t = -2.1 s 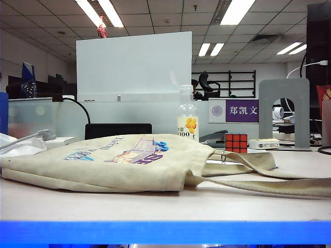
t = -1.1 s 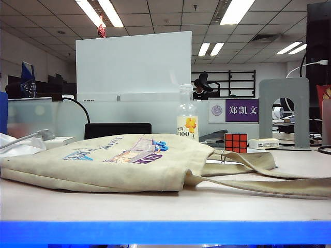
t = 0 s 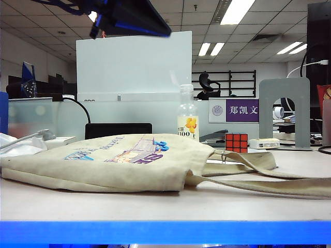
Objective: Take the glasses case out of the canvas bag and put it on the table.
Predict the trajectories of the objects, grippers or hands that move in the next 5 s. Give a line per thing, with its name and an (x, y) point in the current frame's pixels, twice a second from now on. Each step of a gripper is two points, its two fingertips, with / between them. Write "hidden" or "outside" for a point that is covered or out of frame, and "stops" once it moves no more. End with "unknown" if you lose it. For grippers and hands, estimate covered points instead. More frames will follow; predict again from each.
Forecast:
beige canvas bag: (122, 164) (122, 164) (123, 164) (134, 154) (147, 142) (154, 141) (154, 136) (152, 131) (149, 128) (148, 124) (147, 119)
left gripper: (169, 36)/(171, 32) (214, 110)/(218, 106) (224, 183)/(229, 180) (233, 142)/(237, 139) (243, 70)/(247, 67) (238, 41)/(243, 37) (233, 29)/(239, 24) (229, 22)/(235, 16) (234, 16)/(240, 9) (237, 12)/(243, 5) outside

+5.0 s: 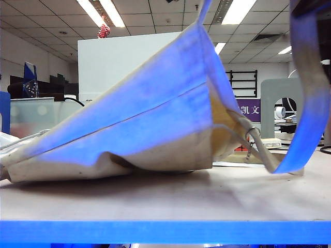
beige canvas bag: (147, 118) (151, 176) (149, 170) (153, 161) (160, 147) (155, 132) (136, 112) (121, 102) (113, 99) (118, 101) (122, 102)
left gripper: outside outside outside outside (310, 28)/(314, 23) (237, 17)/(242, 12) outside outside outside outside outside
right gripper: outside outside outside outside outside outside outside (205, 16)/(213, 40) (161, 1)/(158, 20) outside (155, 9)/(172, 36)

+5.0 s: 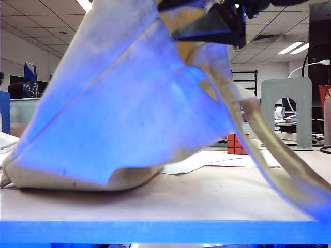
beige canvas bag: (122, 102) (124, 99) (118, 97) (110, 92) (127, 92) (158, 96) (177, 93) (168, 84) (150, 80) (128, 80) (113, 83)
right gripper: (156, 9)/(172, 37) (139, 13)/(157, 36) (111, 44)/(137, 83) (77, 69)/(106, 116) (90, 87)/(119, 129) (128, 106)/(157, 141) (150, 111)/(181, 142) (144, 110)/(180, 137) (133, 114)/(172, 134) (116, 105)/(153, 121) (111, 88)/(147, 100)

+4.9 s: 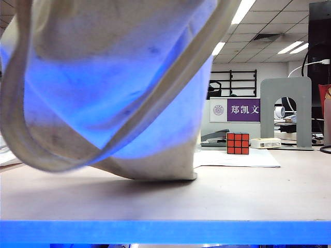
beige canvas bag: (111, 80) (117, 91) (137, 97) (143, 113) (127, 120) (94, 101) (88, 73) (76, 76) (64, 104) (67, 135) (67, 146)
blue glasses case: hidden hidden hidden hidden (251, 7) (255, 38) (256, 82) (252, 118) (250, 133) (247, 139) (246, 150)
left gripper: outside outside outside outside (75, 34)/(79, 32) outside outside outside outside (113, 53)/(117, 51) (111, 81)/(115, 79)
right gripper: (103, 98)/(140, 111) (131, 60)/(167, 69) (182, 29)/(216, 35) outside (248, 8)/(280, 8) (253, 40)/(285, 40) (255, 87)/(288, 84) (251, 125)/(283, 124) (248, 140)/(278, 139) (245, 146)/(275, 145) (244, 159)/(273, 157)

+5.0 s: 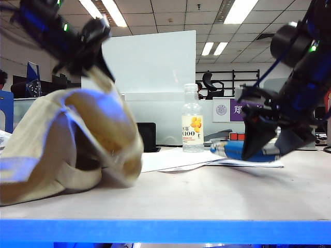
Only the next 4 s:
beige canvas bag: (67, 146) (67, 148) (67, 153) stops
blue glasses case: (246, 151) (247, 164) (246, 163) (246, 163) stops
left gripper: (111, 83)/(115, 81) (115, 84)/(119, 81) (118, 69)/(125, 64) outside outside outside outside outside outside
right gripper: (244, 160)/(273, 158) (238, 165)/(270, 164) (235, 153)/(267, 156) outside outside outside outside outside outside

